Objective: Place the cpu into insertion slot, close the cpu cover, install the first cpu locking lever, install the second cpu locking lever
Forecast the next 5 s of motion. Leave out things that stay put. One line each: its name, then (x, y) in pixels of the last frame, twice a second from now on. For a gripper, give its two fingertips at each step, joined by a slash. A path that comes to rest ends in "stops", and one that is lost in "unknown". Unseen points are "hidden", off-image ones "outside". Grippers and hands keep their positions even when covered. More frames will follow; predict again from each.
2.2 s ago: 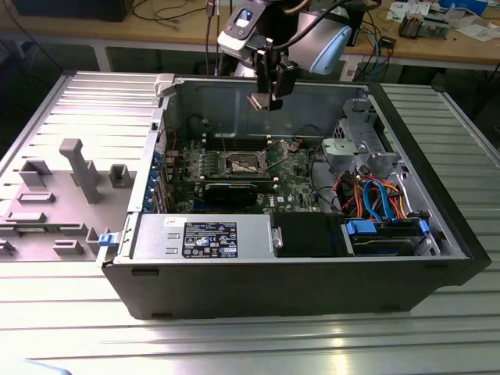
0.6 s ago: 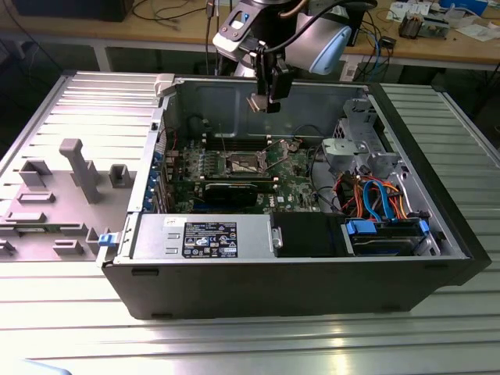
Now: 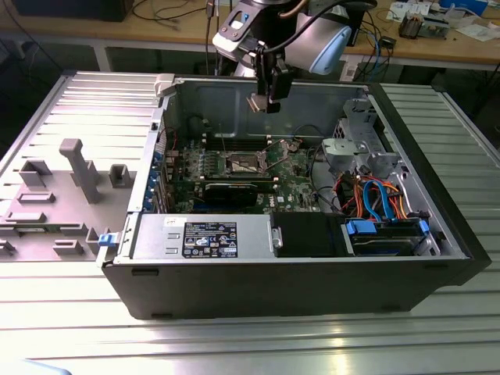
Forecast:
silver square CPU: (262, 103) (262, 104) (262, 105) (262, 105) (262, 105) (261, 108) (260, 111) (259, 115) (257, 118) stops
gripper: (271, 112)/(263, 97) (270, 113)/(264, 98) (269, 114)/(263, 99) (269, 114)/(263, 99) (269, 114)/(263, 99) (268, 116)/(263, 101) (267, 120)/(263, 105) (265, 124)/(262, 109) (262, 127)/(259, 112) stops

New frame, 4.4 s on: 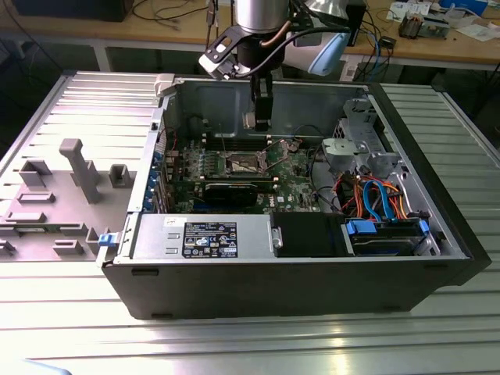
silver square CPU: (256, 121) (256, 121) (256, 122) (255, 124) (255, 125) (253, 129) (251, 132) (250, 135) (249, 137) (248, 140) (247, 142)
gripper: (261, 129)/(259, 114) (260, 130)/(259, 115) (260, 130)/(259, 115) (260, 130)/(259, 115) (259, 134)/(257, 119) (256, 138)/(254, 123) (253, 141)/(251, 126) (252, 143)/(250, 128) (252, 145)/(250, 130) (251, 148)/(250, 133) (251, 150)/(250, 135)

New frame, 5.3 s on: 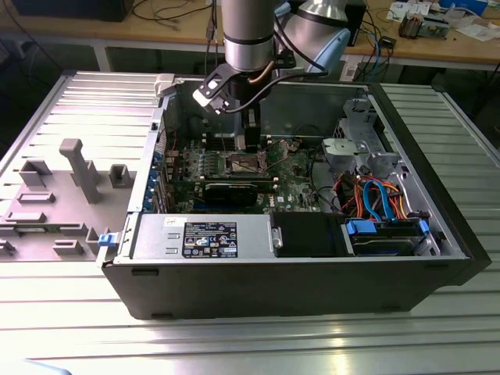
silver square CPU: (247, 143) (246, 145) (246, 147) (245, 149) (245, 151) (245, 151) (245, 153) (244, 156) (244, 159) stops
gripper: (251, 151)/(249, 137) (250, 153)/(249, 139) (250, 156)/(248, 141) (249, 159)/(248, 144) (249, 160)/(248, 145) (249, 160)/(248, 145) (249, 160)/(248, 145) (249, 161)/(248, 146) (247, 169)/(246, 155) stops

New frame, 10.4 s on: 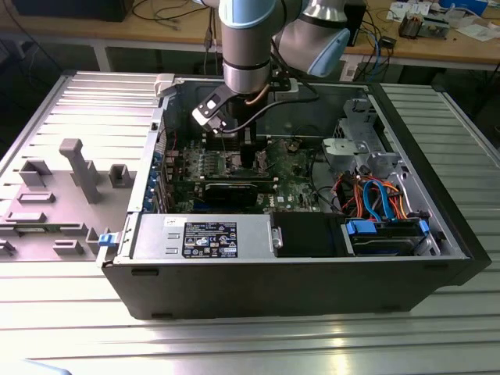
gripper: (247, 167)/(246, 148) (246, 164)/(245, 153) (245, 159)/(245, 156) (245, 157)/(245, 157) stops

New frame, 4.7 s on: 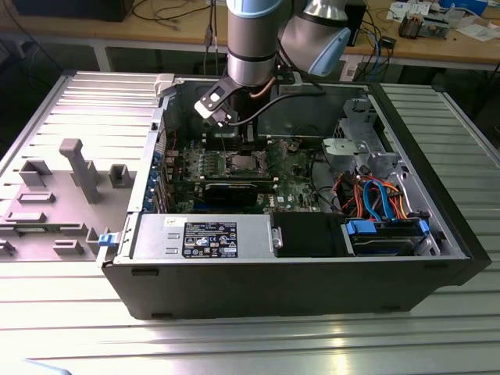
gripper: (245, 154)/(245, 154) (245, 154)/(245, 154) (245, 154)/(245, 154) (245, 154)/(245, 153) (245, 152)/(245, 152) (245, 151)/(245, 150) (245, 149)/(245, 149) (245, 147)/(245, 147) (246, 146)/(246, 146) stops

